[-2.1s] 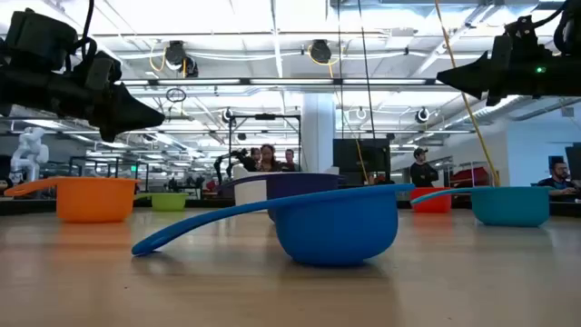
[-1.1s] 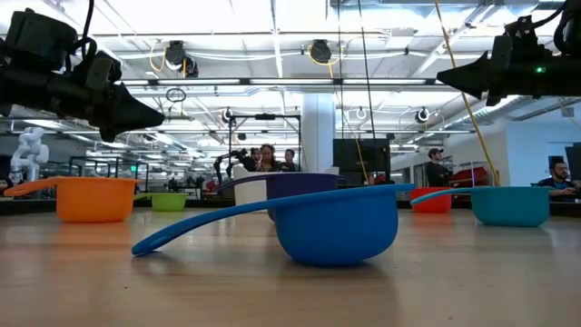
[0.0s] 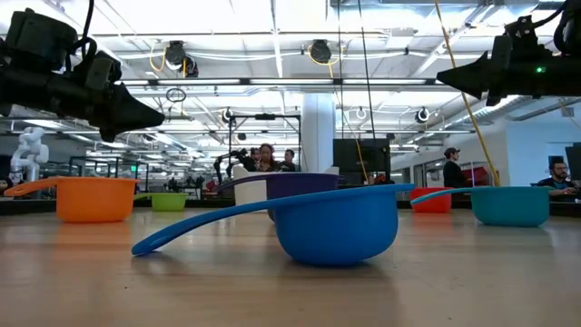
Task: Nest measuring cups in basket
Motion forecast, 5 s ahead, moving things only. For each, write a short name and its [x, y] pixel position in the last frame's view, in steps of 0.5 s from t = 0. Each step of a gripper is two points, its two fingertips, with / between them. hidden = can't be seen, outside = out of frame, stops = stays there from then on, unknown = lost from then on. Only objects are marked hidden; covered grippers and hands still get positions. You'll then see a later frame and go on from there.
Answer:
robot's left gripper: [165, 124]/[166, 121] [165, 124]/[166, 121] [165, 124]/[166, 121] [165, 124]/[166, 121] [164, 128]/[164, 125] [168, 89]/[169, 85] [140, 113]/[139, 109] [159, 120]/[155, 108] [83, 129]/[72, 122] [68, 166]/[38, 166] [64, 193]/[29, 199]

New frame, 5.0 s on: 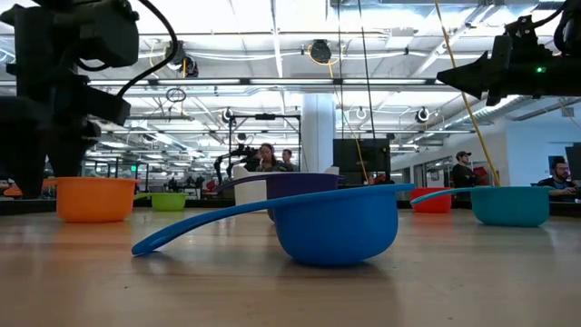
orange measuring cup: [89, 198] [89, 198] [109, 177] [144, 146] [229, 91] [280, 121] [286, 134] [293, 126] [302, 130] [300, 145] [295, 168]
robot's left gripper: [64, 193]/[29, 199] [50, 207]/[21, 213] [38, 209]/[26, 211] [98, 161]/[89, 157] [197, 123]/[191, 119] [236, 154]/[231, 152] [241, 163]/[237, 161] [255, 159]/[252, 157] [260, 142]/[257, 139] [246, 162]/[243, 162] [256, 161]/[253, 160]

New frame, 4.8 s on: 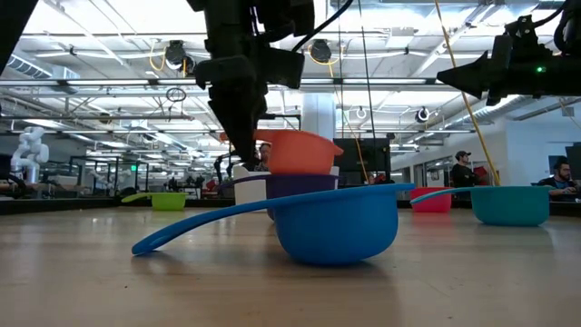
orange measuring cup: [296, 153] [293, 191] stops
red measuring cup: [428, 199] [428, 199] [428, 199] [428, 199] [428, 199] [428, 199] [428, 199] [428, 199] [430, 199] [434, 192] [407, 146]
robot's left gripper: [250, 162]/[247, 162] [256, 161]/[251, 160] [258, 86]/[254, 77] [243, 42]/[241, 28] [241, 29]/[237, 9] outside [191, 4]/outside [192, 2]/outside [192, 2]/outside [192, 2]/outside [204, 26]/[201, 13]
robot's right gripper: [440, 80]/[441, 81] [440, 80]/[441, 81] [440, 80]/[441, 81] [440, 80]/[441, 81] [441, 74]/[441, 76] [448, 49]/[448, 52] [423, 93]/[425, 94] [421, 137]/[427, 139] [426, 182]/[431, 180] [433, 191]/[433, 191] [400, 138]/[400, 138]

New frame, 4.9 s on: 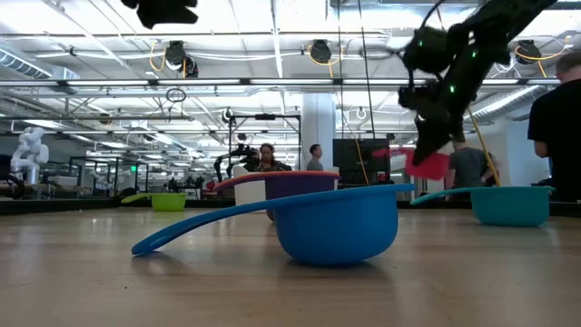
red measuring cup: [422, 163] [349, 82] [324, 104] [299, 126] [291, 145] [293, 155] [293, 169] [293, 185] stops
robot's left gripper: [202, 23]/[199, 7] [198, 39]/[200, 27] [187, 62]/[190, 53] [187, 63]/[190, 54] [187, 62]/[190, 53] [187, 62]/[190, 53] [187, 62]/[190, 53] [184, 66]/[187, 56] [186, 62]/[187, 50] stops
robot's right gripper: [412, 155]/[412, 155] [340, 72]/[340, 72] [296, 96]/[296, 96] [286, 125]/[286, 125] [289, 148]/[289, 148] [289, 148]/[289, 149] [288, 147]/[290, 150] [331, 109]/[331, 114] [401, 88]/[401, 96] [459, 158]/[461, 165] [473, 173]/[473, 178]

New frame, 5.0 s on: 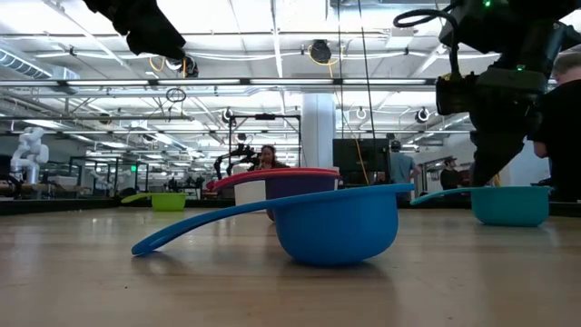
teal measuring cup: [505, 204] [497, 198] [501, 204] [507, 204] [487, 179] [403, 103] [316, 80] [295, 116] [297, 137] [298, 144] [299, 164]
robot's right gripper: [473, 173]/[473, 178] [486, 177]/[485, 181] [484, 166]/[485, 171] [508, 179]/[509, 183] [505, 194]/[505, 194] [387, 93]/[387, 94] [313, 82]/[313, 82] [311, 137]/[311, 137] [315, 143]/[315, 143] [314, 148]/[315, 149] [322, 162]/[326, 164]

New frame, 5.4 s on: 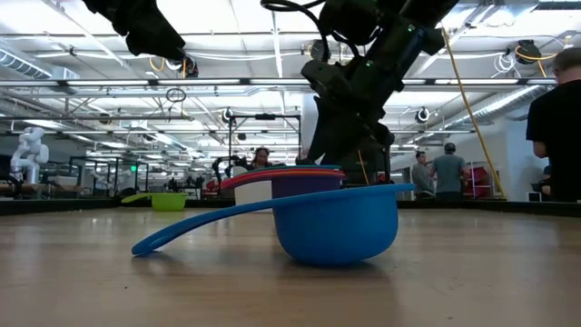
lime green measuring cup: [164, 201] [164, 201] [164, 201] [164, 201] [164, 201] [164, 201] [148, 185] [186, 138] [238, 104] [275, 118] [286, 142]
robot's left gripper: [185, 61]/[185, 48] [181, 84]/[181, 77] [168, 118]/[166, 119] [164, 163]/[153, 166] [170, 186]/[158, 190] [166, 199]/[156, 204] [146, 190]/[146, 191] [194, 132]/[194, 132] [246, 83]/[246, 82] [283, 108]/[283, 108] [284, 140]/[284, 140]
robot's right gripper: [312, 156]/[322, 163] [315, 75]/[321, 81] [310, 36]/[314, 44] [309, 30]/[313, 38] [332, 49]/[335, 58] [357, 24]/[358, 36] [357, 24]/[358, 36] [357, 30]/[360, 41] [358, 32]/[361, 42] [357, 36]/[361, 45] [358, 40]/[361, 49]

